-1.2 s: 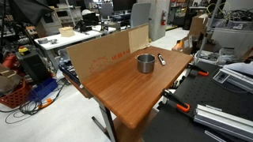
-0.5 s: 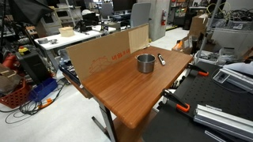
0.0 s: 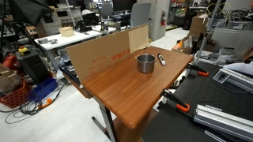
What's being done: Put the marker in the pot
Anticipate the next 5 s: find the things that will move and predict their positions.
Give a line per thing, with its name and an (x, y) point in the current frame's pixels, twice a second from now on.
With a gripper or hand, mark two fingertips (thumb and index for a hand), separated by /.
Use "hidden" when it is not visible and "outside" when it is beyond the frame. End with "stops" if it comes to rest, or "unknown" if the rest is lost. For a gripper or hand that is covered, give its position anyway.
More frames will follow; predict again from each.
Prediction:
black and white marker: (161, 59) (161, 59) (161, 59) (161, 59) (161, 59) (161, 59) (161, 59) (161, 59) (159, 55) (157, 47) (154, 44)
human hand: outside outside (238, 19)/(230, 21) (233, 28)/(225, 30) (230, 36)/(222, 38) (229, 41)/(220, 43) (229, 42)/(219, 43) (232, 38)/(223, 39) (236, 31)/(228, 32) (244, 22)/(235, 23) (247, 21)/(239, 20)
gripper: outside (178, 8)/(163, 3) (173, 23)/(158, 21) (168, 36)/(154, 35) (166, 44)/(152, 43) (166, 52)/(153, 53) (162, 56)/(154, 56) (160, 55)/(158, 55) (158, 53)/(155, 53) (154, 42)/(151, 42) (151, 35)/(148, 35)

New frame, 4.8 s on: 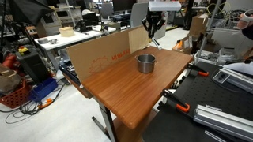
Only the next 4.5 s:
black and white marker: (156, 43) (152, 45) (149, 48) (148, 53) (145, 56) stops
human hand: (248, 20)/(240, 20) (247, 23)/(239, 21) (246, 26)/(238, 23) (244, 32)/(237, 28) (242, 34)/(235, 31) (241, 32)/(234, 29) (246, 25)/(239, 21) (250, 16)/(243, 11) (249, 12)/(242, 8) (249, 12)/(242, 9)
gripper: (152, 37)/(150, 37) (149, 36)/(146, 36) (144, 39)/(141, 39) (144, 43)/(141, 44) (141, 48)/(139, 48) (145, 50)/(138, 51) (149, 48)/(135, 51) (150, 52)/(134, 53) (150, 40)/(132, 40) (152, 36)/(134, 35)

